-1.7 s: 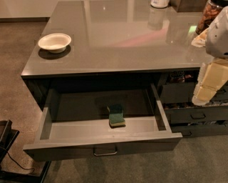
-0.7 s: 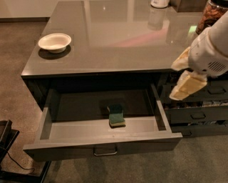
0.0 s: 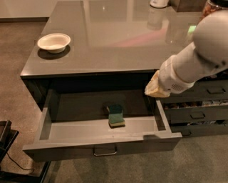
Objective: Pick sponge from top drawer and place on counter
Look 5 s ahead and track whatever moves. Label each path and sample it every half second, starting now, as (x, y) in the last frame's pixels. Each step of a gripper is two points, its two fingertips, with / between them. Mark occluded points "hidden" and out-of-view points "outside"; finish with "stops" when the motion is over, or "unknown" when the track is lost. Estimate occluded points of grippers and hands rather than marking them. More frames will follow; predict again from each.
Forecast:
robot gripper: (146, 94)/(146, 90) (140, 97)/(140, 93) (134, 100)/(135, 96) (126, 104)/(126, 100) (118, 112)/(120, 101) (112, 122)/(115, 98) (110, 125)/(112, 95) (110, 127)/(111, 95) (114, 128)/(113, 96) (117, 130)/(115, 97) (120, 130)/(117, 98)

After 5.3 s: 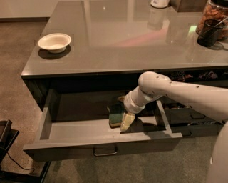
green and yellow sponge: (116, 115) (116, 115) (117, 114) (119, 111) (125, 101) (128, 78) (129, 62) (127, 59) (126, 53) (124, 49) (124, 49)
robot gripper: (123, 130)/(119, 99) (122, 127)/(119, 102) (123, 123)/(120, 102) (126, 119)/(123, 98) (133, 109)/(129, 88) (137, 88)/(133, 66) (137, 71)/(134, 49) (135, 69)/(132, 47) (133, 62)/(130, 43) (130, 58)/(129, 40) (130, 57)/(128, 40)

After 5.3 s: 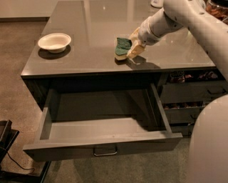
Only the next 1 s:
robot gripper: (129, 57)/(128, 40) (130, 58)/(130, 36) (131, 63)/(135, 26)

